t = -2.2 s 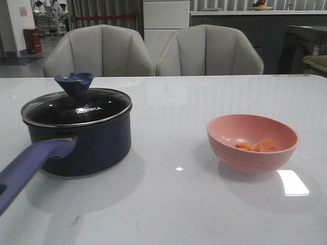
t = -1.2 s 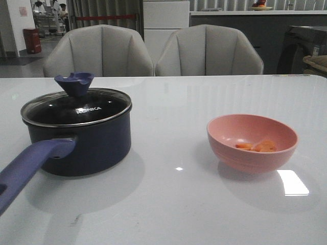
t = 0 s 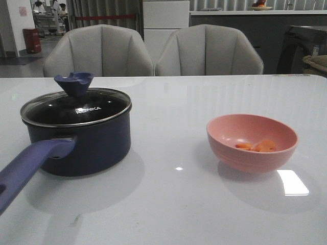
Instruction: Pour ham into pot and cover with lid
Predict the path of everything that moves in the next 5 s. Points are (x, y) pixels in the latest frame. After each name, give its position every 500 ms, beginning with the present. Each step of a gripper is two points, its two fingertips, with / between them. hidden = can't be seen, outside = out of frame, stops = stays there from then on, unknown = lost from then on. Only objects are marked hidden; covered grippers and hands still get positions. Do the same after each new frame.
glass lid with blue knob: (76, 104) (76, 104) (76, 104) (76, 104) (76, 104) (76, 104) (76, 104) (76, 104) (76, 104) (76, 99) (57, 88)
left gripper: outside outside outside outside (38, 58)/(86, 55) (50, 72)/(97, 70) (57, 88)/(102, 88) (59, 91)/(101, 92) (62, 91)/(100, 92) (63, 85)/(100, 86) (59, 79)/(96, 81)

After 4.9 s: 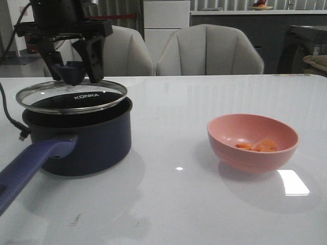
glass lid with blue knob: (72, 93) (7, 70) hidden (1, 154) stops

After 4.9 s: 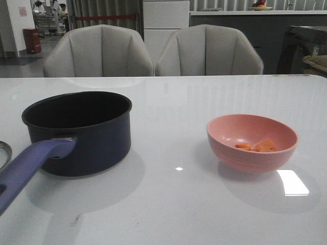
pink bowl: (252, 143) (252, 143) (252, 143) (252, 143) (253, 143) (253, 143) (218, 114) (159, 67) (109, 33) (88, 44) (78, 34)
orange ham slices: (258, 147) (258, 147) (258, 147) (258, 147) (258, 147) (258, 147) (221, 123) (162, 84) (112, 57) (96, 73) (82, 61)
right gripper: outside outside outside outside (304, 96)/(323, 103) (282, 135)/(304, 142) (239, 119)/(259, 124) (182, 69)/(197, 69) (130, 32)/(141, 28) (95, 41)/(106, 37) (84, 28)/(95, 24)

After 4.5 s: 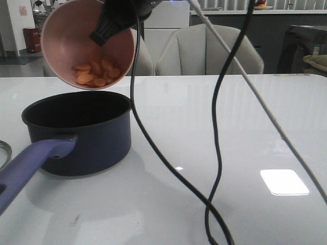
pink bowl: (88, 44) (78, 34) (68, 24) (68, 15) (75, 30) (73, 45) (94, 23) (189, 19) (249, 74) (272, 122) (260, 143)
orange ham slices: (97, 73) (83, 61) (69, 49) (68, 36) (85, 70) hidden hidden hidden hidden hidden hidden
right gripper: (95, 41)/(106, 37) (84, 28)/(95, 25) (73, 15)/(85, 12) (74, 8)/(85, 6) (84, 44)/(95, 39) (85, 73)/(97, 66) (94, 20)/(106, 17) (210, 17)/(229, 16) (270, 74)/(288, 79) (292, 122)/(313, 127) (277, 110)/(305, 107)

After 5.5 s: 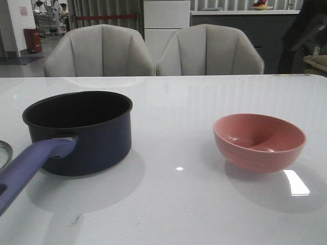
glass lid with blue knob: (2, 155) (2, 155) (2, 155) (2, 155) (2, 155) (2, 155) (2, 155) (2, 155) (2, 155) (3, 151) (5, 143)

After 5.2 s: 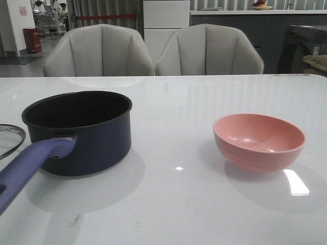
glass lid with blue knob: (6, 140) (6, 116) (18, 83) (46, 72) (72, 89) (75, 100) (75, 105) stops
left gripper: outside outside outside (24, 58)/(61, 60) (53, 74)/(88, 77) (55, 83)/(92, 86) (51, 81)/(93, 84) (44, 71)/(86, 73) (28, 46)/(71, 48) outside outside

